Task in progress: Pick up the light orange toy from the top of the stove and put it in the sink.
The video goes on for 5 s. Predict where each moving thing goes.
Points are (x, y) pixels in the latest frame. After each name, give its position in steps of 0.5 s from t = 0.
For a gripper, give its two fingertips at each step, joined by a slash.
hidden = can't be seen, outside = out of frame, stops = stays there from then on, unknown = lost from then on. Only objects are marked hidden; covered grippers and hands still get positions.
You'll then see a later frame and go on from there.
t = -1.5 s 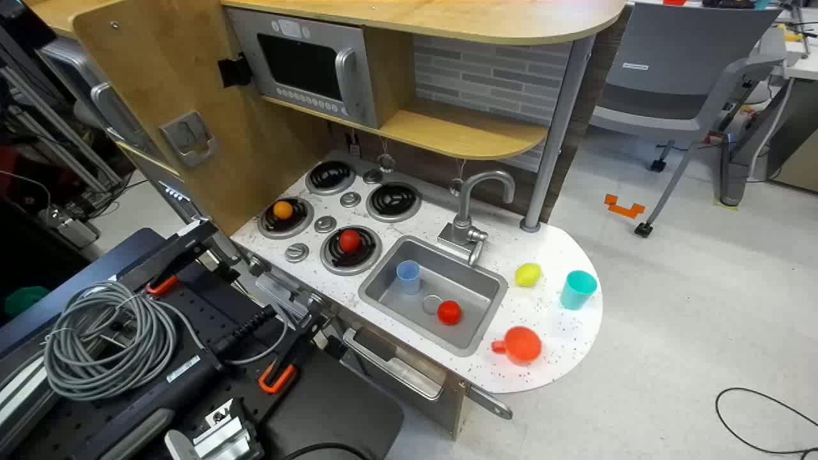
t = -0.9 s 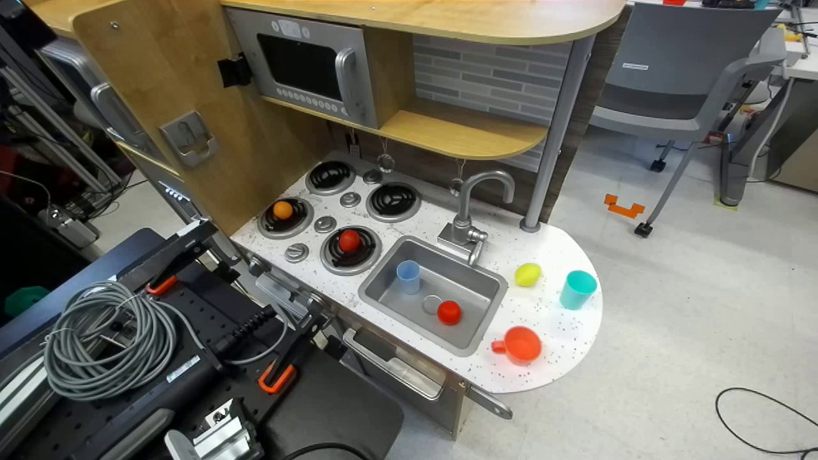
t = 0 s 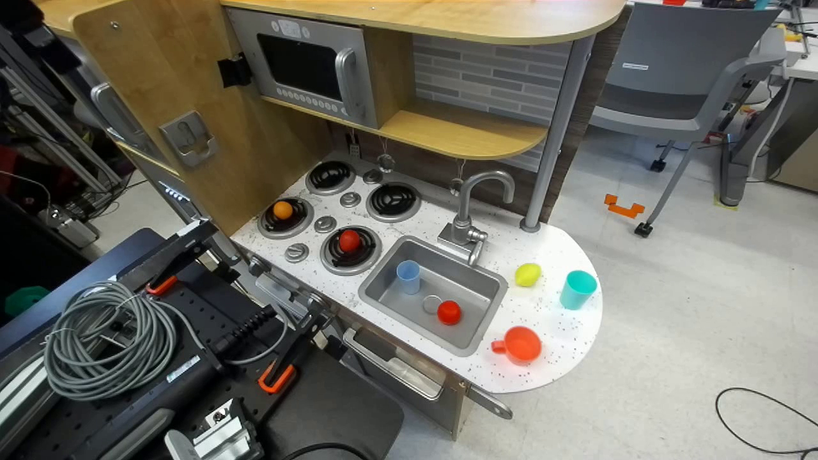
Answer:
light orange toy fruit: (282, 210) (282, 210) (282, 210) (282, 210) hidden (282, 210) (282, 210) (282, 210) (277, 212) (282, 208) (299, 203)
gripper: (73, 67)/(43, 45) (172, 143)/(141, 121) (245, 214)/(212, 196) (286, 223)/(251, 215) (303, 236)/(269, 231) (306, 221)/(272, 220) (306, 208)/(271, 217) (305, 203)/(272, 219) (292, 213)/(267, 225) (295, 209)/(279, 216) (309, 205)/(292, 211)

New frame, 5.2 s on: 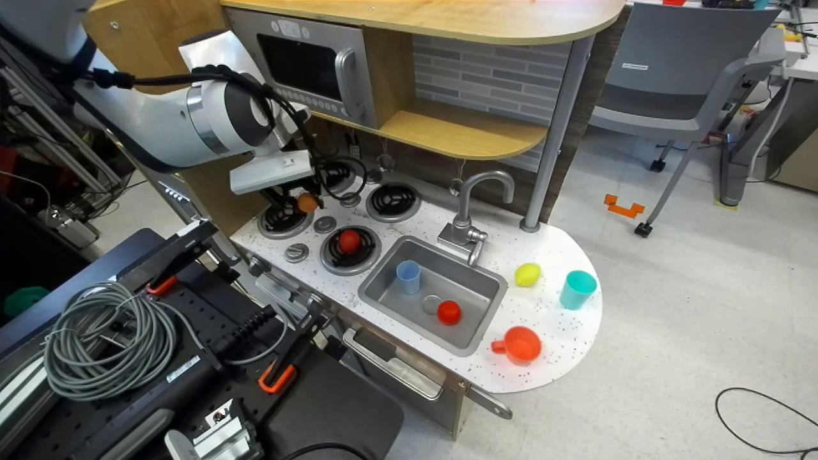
light orange toy fruit: (307, 202) (352, 229) (377, 256) (392, 284) (408, 312) (418, 297) (419, 295) (418, 299) (415, 303) (411, 307) (406, 308)
gripper: (321, 205)/(304, 211) (368, 234)/(349, 235) (397, 259)/(377, 257) (406, 286)/(387, 279) (421, 325)/(405, 313) (431, 308)/(416, 297) (433, 308)/(418, 298) (431, 311)/(413, 304) (429, 317)/(409, 312) (424, 316)/(404, 312) (432, 312)/(392, 306)

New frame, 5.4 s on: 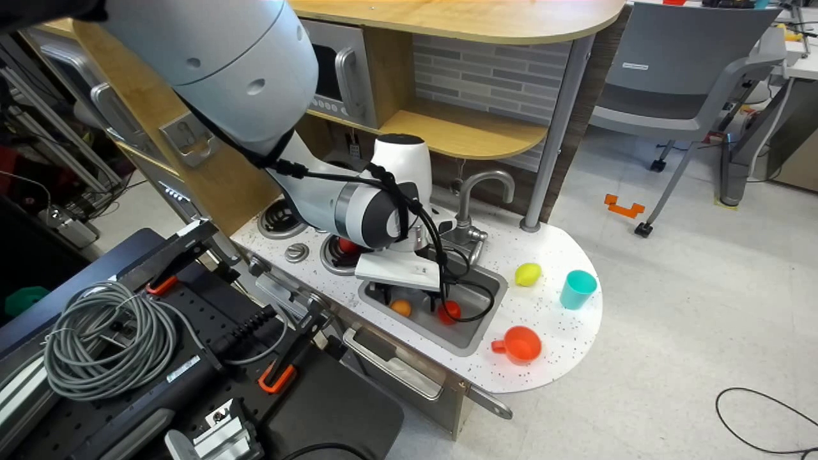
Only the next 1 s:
gripper: (433, 308)/(392, 302) (427, 294)/(384, 284) (393, 264)/(354, 239)

